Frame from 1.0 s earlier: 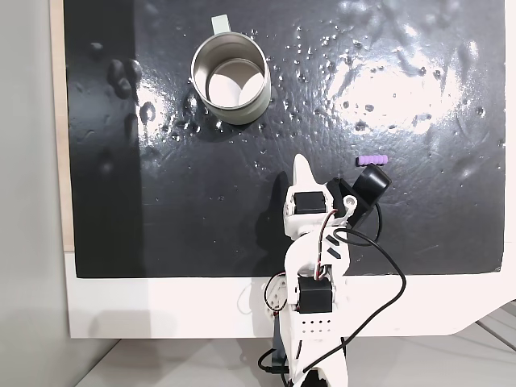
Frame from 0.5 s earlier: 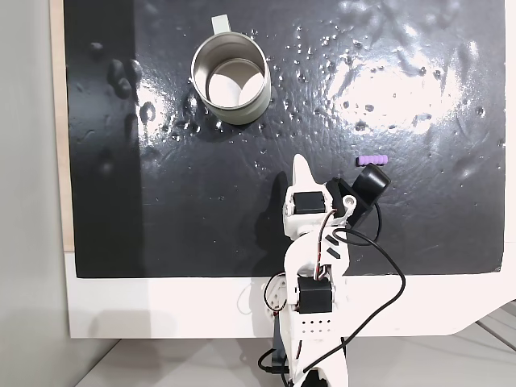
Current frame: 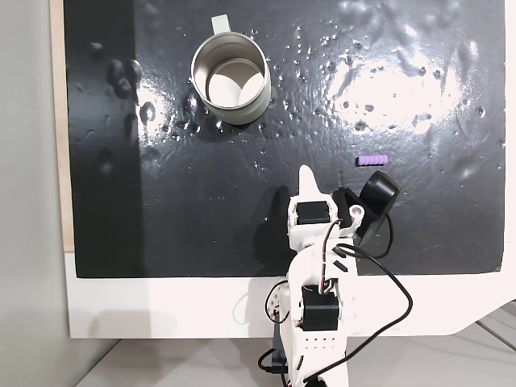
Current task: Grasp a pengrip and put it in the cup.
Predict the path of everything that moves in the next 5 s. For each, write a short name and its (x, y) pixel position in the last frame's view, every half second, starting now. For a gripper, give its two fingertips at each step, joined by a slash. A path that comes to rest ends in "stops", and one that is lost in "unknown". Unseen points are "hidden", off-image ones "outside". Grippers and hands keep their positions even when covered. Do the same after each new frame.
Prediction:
gripper: (312, 170)/(312, 170) (341, 182)/(344, 166) (386, 179)/(392, 150) (394, 175)/(396, 144) (385, 172)/(386, 143) (372, 174)/(371, 149) (370, 174)/(370, 173) (376, 169)/(376, 168) (355, 141)/(355, 139) (268, 96)/(267, 94) (224, 74)/(223, 73)

